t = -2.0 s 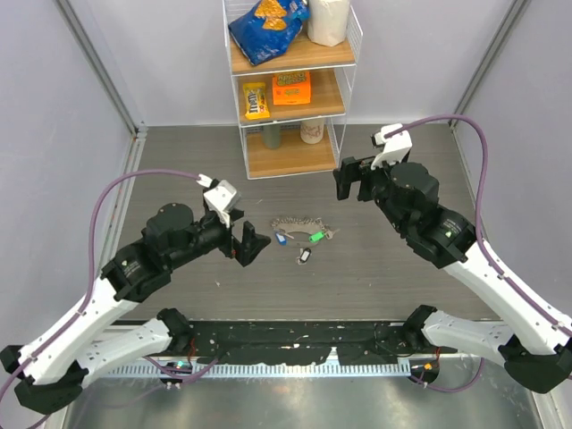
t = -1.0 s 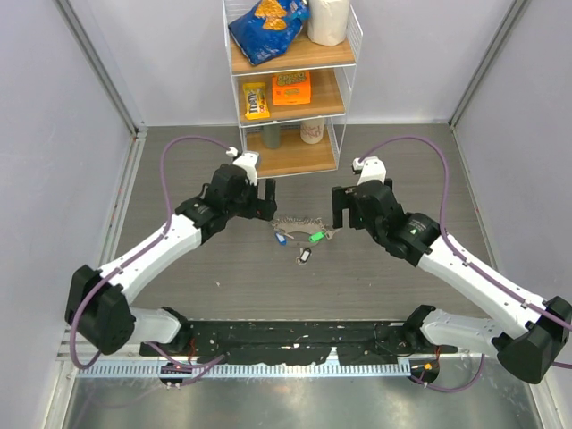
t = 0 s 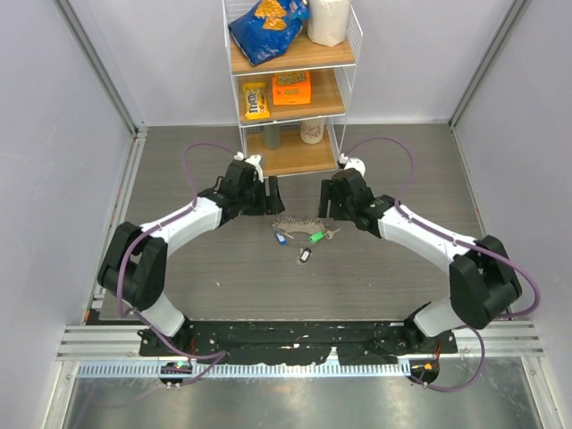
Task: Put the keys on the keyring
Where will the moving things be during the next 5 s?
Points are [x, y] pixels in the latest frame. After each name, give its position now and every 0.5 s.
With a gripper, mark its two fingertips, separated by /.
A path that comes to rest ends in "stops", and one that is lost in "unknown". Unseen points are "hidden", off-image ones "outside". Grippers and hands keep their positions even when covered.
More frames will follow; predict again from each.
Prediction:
large metal keyring: [299, 232] [299, 232] [299, 232] [300, 231] [301, 230] [302, 231] [302, 232] [303, 232] [306, 231] [311, 232] [323, 237]
key with green tag: [323, 235] [323, 235] [323, 235] [323, 234] [324, 233] [323, 233] [325, 238] [324, 239] [323, 236] [323, 233] [334, 236]
robot's left gripper: [262, 207]/[283, 207] [258, 217]/[279, 217] [259, 218]/[280, 218] [259, 218]/[280, 218] [259, 218]/[280, 218] [260, 219]/[281, 219] [260, 219]/[281, 219] [268, 219]/[287, 222] [291, 221]/[308, 241] [295, 219]/[314, 241] [305, 223]/[323, 247]
robot's right gripper: [322, 209]/[344, 210] [307, 209]/[326, 213] [307, 214]/[323, 220] [310, 216]/[326, 224] [318, 216]/[327, 221] [321, 220]/[325, 222] [324, 221]/[325, 221] [324, 216]/[325, 216] [321, 211]/[322, 211] [320, 214]/[320, 214] [333, 225]/[334, 225]

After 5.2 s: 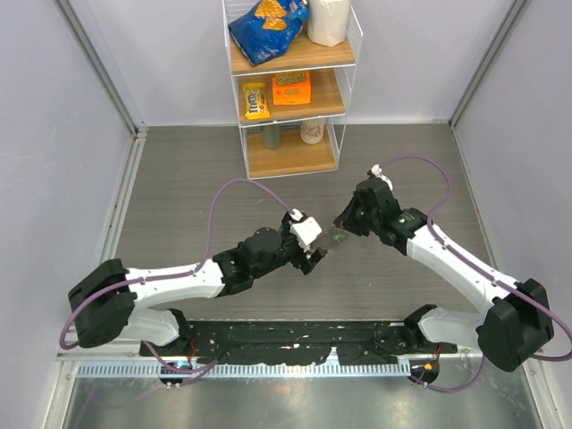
large metal keyring: [327, 239] [335, 243] [338, 244] [338, 244] [338, 244] [338, 244] [341, 241] [344, 241] stops
key with blue tag: hidden hidden hidden [313, 234] [314, 234] [315, 234] [321, 225] hidden hidden hidden hidden
key with green tag: [338, 238] [348, 245] [351, 250] hidden hidden [350, 256] [355, 249] [356, 248] [357, 246] hidden hidden
robot's left gripper: [309, 225]/[327, 249] [326, 222]/[343, 247] [339, 223]/[354, 249] [348, 225]/[360, 247] [351, 229]/[359, 245] [354, 231]/[358, 238] [356, 232]/[356, 232] [354, 228]/[354, 228] [350, 230]/[350, 230] stops
robot's right gripper: [337, 223]/[338, 223] [355, 231]/[356, 231] [359, 234]/[359, 234] [358, 234]/[359, 234] [357, 234]/[357, 234] [355, 234]/[356, 234] [358, 232]/[358, 232] [353, 229]/[363, 234] [354, 229]/[365, 235] [358, 229]/[370, 235] [358, 231]/[370, 237]

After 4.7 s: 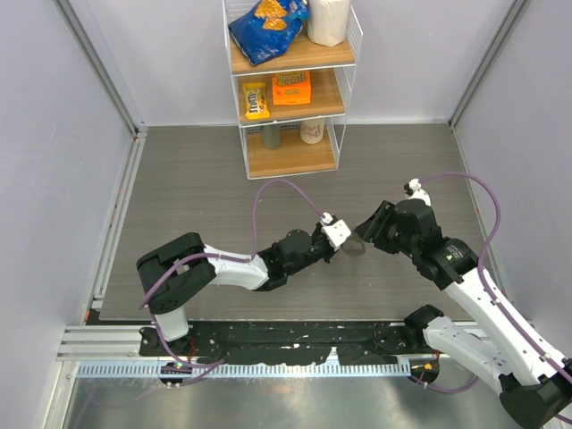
large metal keyring: [347, 241] [346, 241] [346, 240] [346, 240] [345, 240] [345, 240] [343, 242] [341, 243] [338, 242] [335, 240] [330, 244]
robot's right gripper: [358, 230]/[370, 235] [358, 234]/[371, 239] [357, 235]/[373, 238] [356, 231]/[371, 231] [352, 230]/[364, 228] [352, 232]/[364, 230] [352, 232]/[361, 231] [352, 232]/[357, 231] [351, 233]/[356, 232] [349, 236]/[354, 235] [349, 239]/[353, 237]

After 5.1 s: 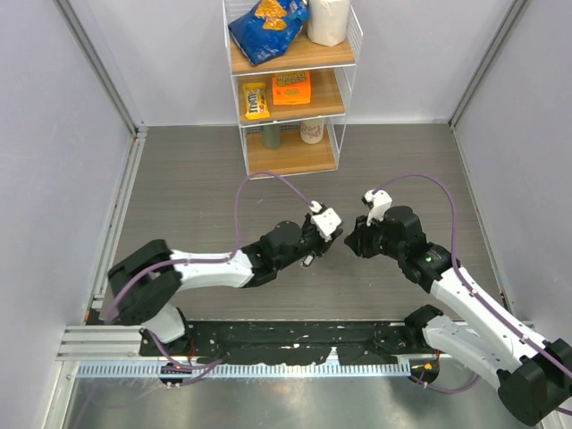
large metal keyring: [329, 245] [316, 257] [303, 257] [299, 268] [296, 278] [297, 278] [301, 281] [309, 275] [297, 270] [288, 252] [288, 224]
key with blue tag: hidden [302, 271] [274, 277] hidden hidden hidden hidden hidden hidden hidden [269, 222]
robot's left gripper: [336, 220]/[341, 227] [303, 222]/[311, 231] [282, 249]/[288, 262] [285, 267]/[288, 281] [298, 279]/[300, 292] [300, 280]/[301, 293] [304, 285]/[304, 292] [305, 286]/[305, 293] [298, 277]/[298, 289] [303, 275]/[303, 286] [298, 255]/[301, 268]
robot's right gripper: [346, 241]/[350, 239] [332, 248]/[335, 245] [314, 252]/[315, 246] [314, 271]/[312, 265] [311, 278]/[308, 273] [312, 281]/[309, 276] [314, 281]/[310, 276] [316, 279]/[313, 274] [311, 269]/[310, 263] [306, 244]/[307, 237] [310, 217]/[314, 211]

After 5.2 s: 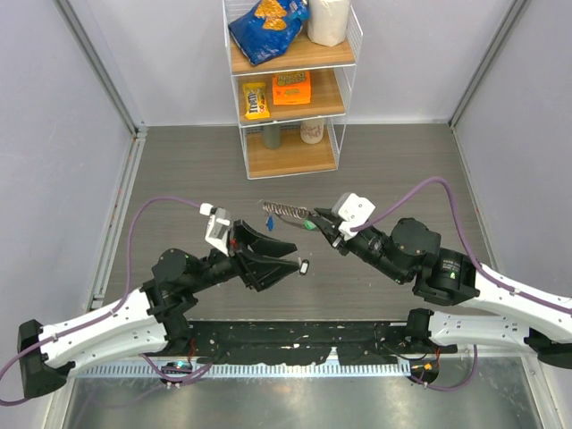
large metal keyring: [289, 215] [288, 220] [289, 225] [290, 226] [291, 228] [293, 230] [295, 232] [295, 236] [297, 249] [303, 262] [312, 267]
key with blue tag: [269, 222] hidden hidden hidden hidden hidden hidden hidden hidden [296, 281] hidden
key with green tag: [309, 225] [307, 230] [308, 232] [312, 233] [313, 235] [312, 238] [312, 240] [313, 244] [313, 256] [312, 266] hidden
robot's left gripper: [294, 246]/[297, 263] [285, 224]/[291, 247] [291, 218]/[301, 239] [294, 216]/[304, 237] [298, 217]/[308, 235] [301, 220]/[306, 228] [301, 219]/[301, 219] [302, 222]/[302, 222] [302, 233]/[302, 233] [298, 237]/[298, 237] [296, 246]/[297, 246]
robot's right gripper: [310, 215]/[314, 209] [308, 218]/[312, 213] [309, 222]/[313, 216] [311, 222]/[315, 216] [311, 222]/[315, 216] [310, 225]/[314, 219] [310, 228]/[314, 222] [309, 231]/[313, 224] [313, 242]/[317, 235] [310, 261]/[314, 249] [319, 262]/[323, 243]

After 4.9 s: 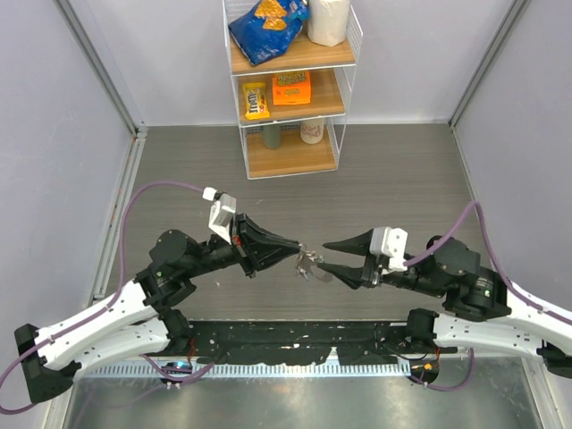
large metal keyring: [313, 265] [302, 277] [292, 290] [286, 296] [292, 297] [297, 298] [303, 292] [305, 282] [297, 278] [296, 280] [306, 283]
key with blue tag: hidden hidden [283, 298] [291, 306] [298, 300] [293, 295] hidden hidden [307, 276] [302, 291] [313, 286]
key with green tag: hidden hidden [290, 304] [277, 307] [293, 308] [304, 304] [311, 299] [311, 295] [297, 293] [294, 291] [307, 296]
robot's left gripper: [297, 245]/[297, 245] [293, 260]/[293, 260] [290, 272]/[290, 272] [290, 275]/[290, 275] [290, 275]/[290, 275] [288, 277]/[288, 277] [278, 268]/[275, 285] [282, 257]/[280, 274] [288, 253]/[285, 269] [286, 253]/[284, 270] [276, 258]/[275, 276]
robot's right gripper: [317, 263]/[322, 245] [315, 271]/[318, 247] [305, 279]/[305, 264] [298, 281]/[298, 269] [293, 282]/[293, 272] [293, 279]/[292, 278] [300, 277]/[300, 276] [303, 265]/[303, 264] [305, 255]/[305, 254] [300, 254]/[300, 253] [302, 263]/[302, 263]

